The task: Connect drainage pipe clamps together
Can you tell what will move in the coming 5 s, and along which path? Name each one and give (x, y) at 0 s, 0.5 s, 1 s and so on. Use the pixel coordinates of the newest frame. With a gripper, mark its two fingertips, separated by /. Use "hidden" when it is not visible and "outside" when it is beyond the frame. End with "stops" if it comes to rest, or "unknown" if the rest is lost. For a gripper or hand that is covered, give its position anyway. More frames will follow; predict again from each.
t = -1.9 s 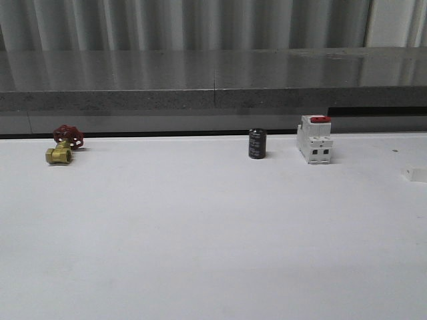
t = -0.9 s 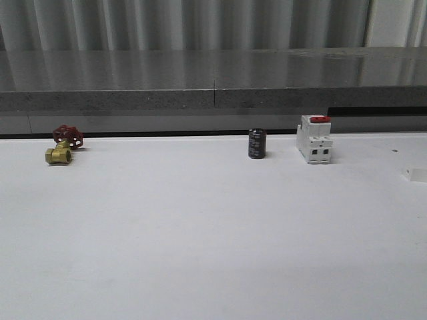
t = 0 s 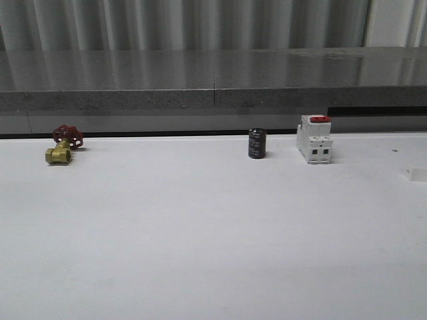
white half-ring pipe clamp: hidden hidden hidden hidden hidden hidden hidden (21, 140) (66, 163) (111, 186) (129, 199)
robot's left gripper: outside outside outside outside outside outside outside outside (89, 154)/(100, 154) (101, 176)/(111, 176) (99, 180)/(112, 180)

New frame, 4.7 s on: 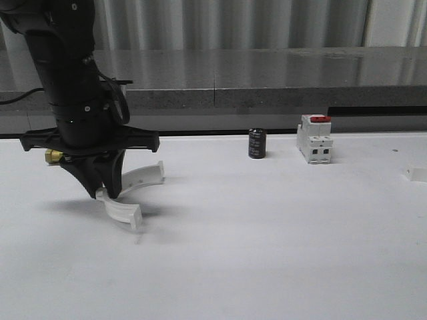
white half-ring pipe clamp: (129, 195) (128, 202) (127, 205) stops
robot's left gripper: (100, 180)/(111, 180) (92, 180)/(119, 180) (85, 120)/(117, 121) outside outside stops

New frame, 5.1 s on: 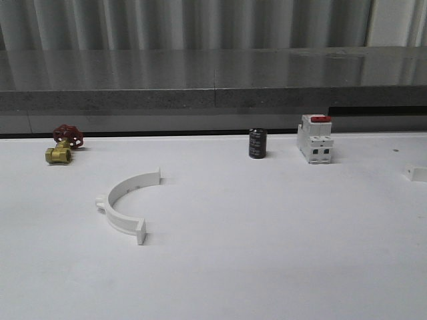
white half-ring pipe clamp: (417, 174) (417, 174) (417, 173) (411, 168) (346, 160) (259, 167) (216, 178) (197, 186) (185, 195) (182, 200) (177, 203)
robot's right gripper: outside outside outside outside (370, 168)/(388, 167) (272, 157)/(288, 156) (224, 179)/(239, 179) (209, 191)/(225, 192) (205, 190)/(219, 191) (201, 196)/(215, 198) (194, 202)/(209, 204)

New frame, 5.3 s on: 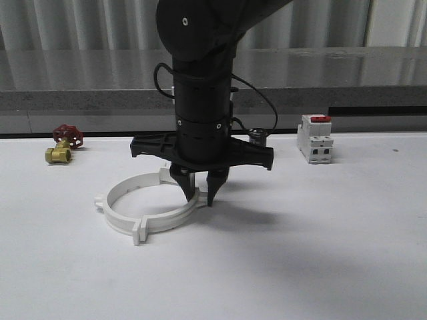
robot's right gripper: (193, 201)/(208, 203) (186, 204)/(214, 207) (188, 148)/(219, 149) (328, 62)/(363, 60) outside outside stops

